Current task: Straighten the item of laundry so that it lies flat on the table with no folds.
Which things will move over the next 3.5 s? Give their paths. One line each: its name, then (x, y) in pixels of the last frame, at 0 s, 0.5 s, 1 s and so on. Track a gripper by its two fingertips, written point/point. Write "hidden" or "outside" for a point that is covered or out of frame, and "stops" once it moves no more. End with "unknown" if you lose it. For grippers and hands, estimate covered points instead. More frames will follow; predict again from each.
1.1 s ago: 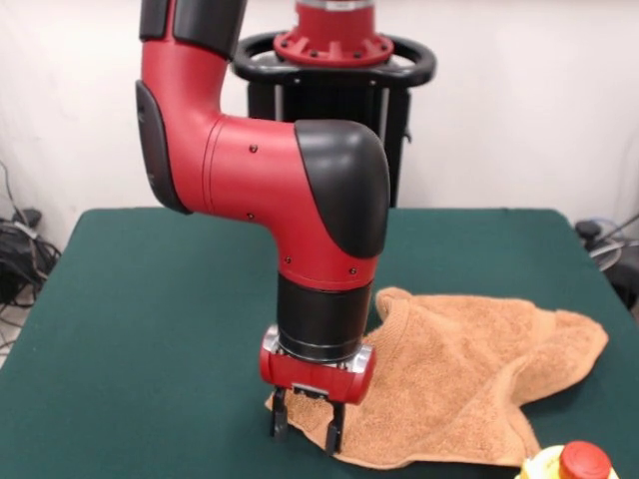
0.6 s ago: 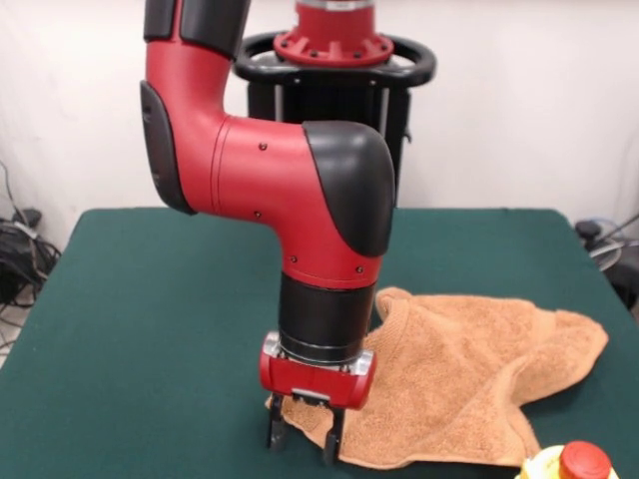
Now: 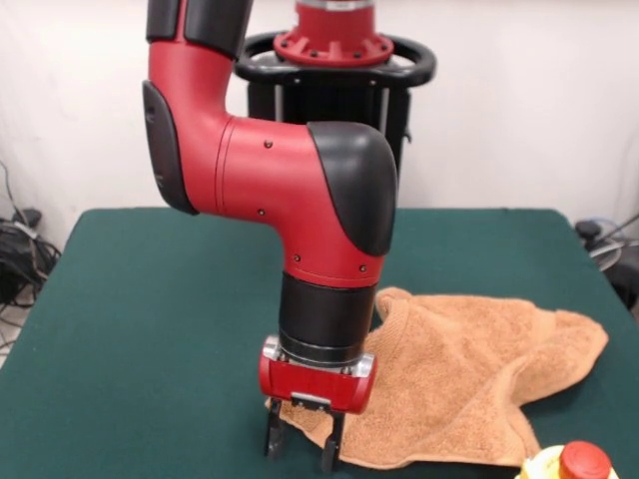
gripper: (326, 467)/(286, 459) (322, 467)/(282, 459) (321, 461)/(282, 453) (325, 441)/(287, 433) (322, 427)/(284, 419) (295, 418)/(258, 409) (289, 412)/(252, 403) (297, 413)/(260, 404)

